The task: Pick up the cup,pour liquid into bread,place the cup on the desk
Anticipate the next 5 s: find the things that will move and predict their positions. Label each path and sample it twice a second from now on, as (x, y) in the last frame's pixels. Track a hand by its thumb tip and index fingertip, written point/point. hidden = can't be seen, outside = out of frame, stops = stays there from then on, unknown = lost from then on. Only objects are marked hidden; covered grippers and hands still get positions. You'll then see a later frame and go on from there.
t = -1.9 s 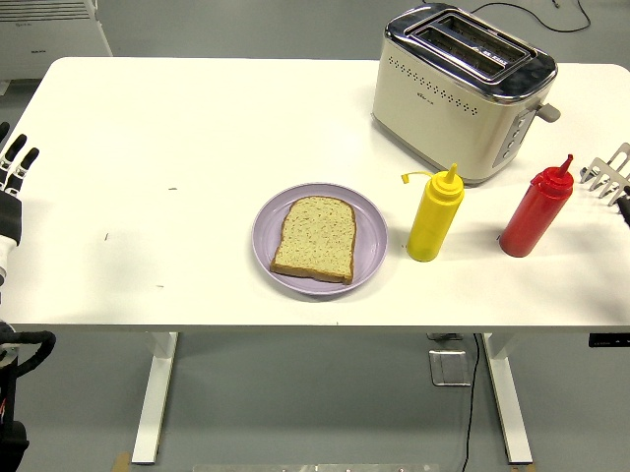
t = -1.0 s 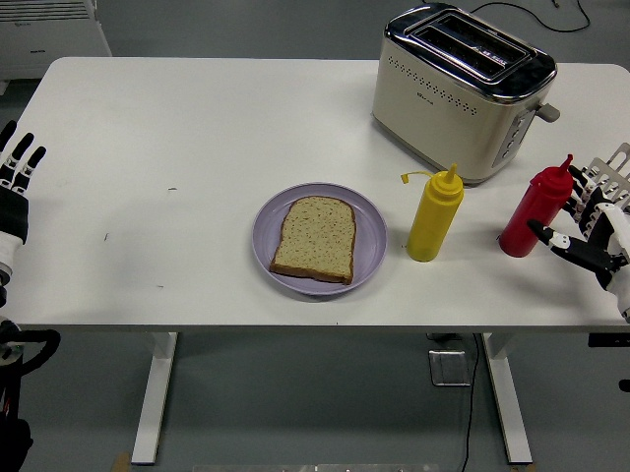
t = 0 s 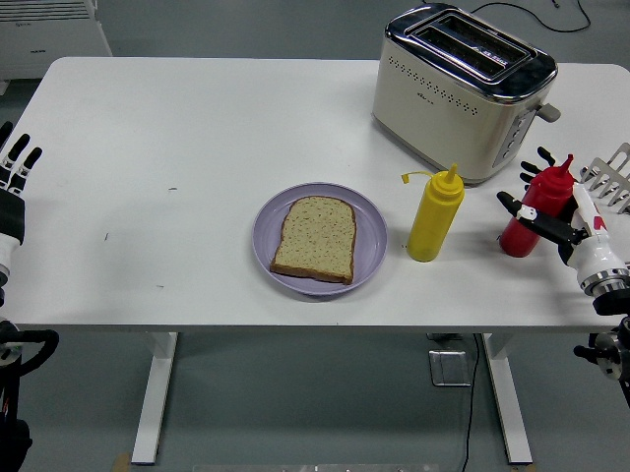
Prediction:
red squeeze bottle: (537, 210) (537, 208) (540, 204) (548, 203) (576, 166) (598, 92) (565, 30) (487, 8) (444, 16) (437, 13) (439, 3)
right robot hand: (500, 195)/(540, 149) (501, 188)/(519, 162) (513, 185)/(523, 170) (524, 182)/(531, 169) (551, 143)/(557, 130) (569, 64)/(572, 50) (524, 11)/(528, 3) (450, 13)/(454, 0) (431, 42)/(418, 0) (427, 43)/(416, 0) (428, 34)/(418, 0)

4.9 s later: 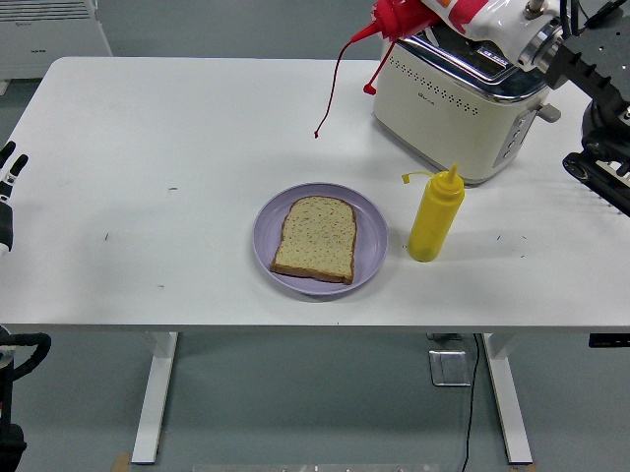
red squeeze bottle: (439, 3) (437, 2) (403, 61) (414, 17) (494, 8) (563, 9) (600, 62) (618, 128) (626, 171) (626, 190) (620, 201)
left robot hand: (0, 200)/(0, 133) (0, 200)/(0, 133) (0, 200)/(0, 133) (0, 201)/(0, 134) (0, 201)/(3, 136) (0, 202)/(8, 137) (0, 204)/(7, 135) (0, 205)/(7, 134) (0, 205)/(11, 134) stops
right robot hand: (428, 34)/(418, 0) (425, 31)/(416, 0) (386, 88)/(362, 53) (396, 51)/(374, 6) (446, 15)/(448, 2) (522, 0)/(534, 0) (580, 31)/(583, 25) (603, 88)/(600, 80) (615, 133)/(610, 125) (619, 167)/(615, 146) (612, 176)/(609, 159)

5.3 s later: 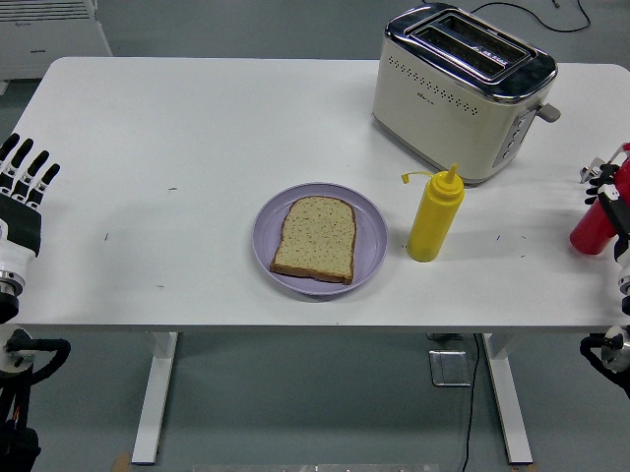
red squeeze bottle: (613, 207) (611, 216) (608, 218) stops
left robot hand: (0, 206)/(16, 137) (0, 206)/(15, 136) (0, 205)/(15, 136) (0, 204)/(13, 134) (0, 204)/(12, 133) (0, 202)/(12, 132) (0, 199)/(13, 128) (0, 196)/(13, 124) (0, 194)/(13, 123) (0, 195)/(12, 124) (0, 197)/(9, 127)
right robot hand: (604, 172)/(602, 167) (602, 183)/(601, 179) (593, 193)/(595, 188) (588, 196)/(604, 197) (581, 198)/(610, 200) (587, 211)/(620, 206) (589, 231)/(626, 222) (597, 252)/(625, 238) (615, 264)/(628, 251) outside outside

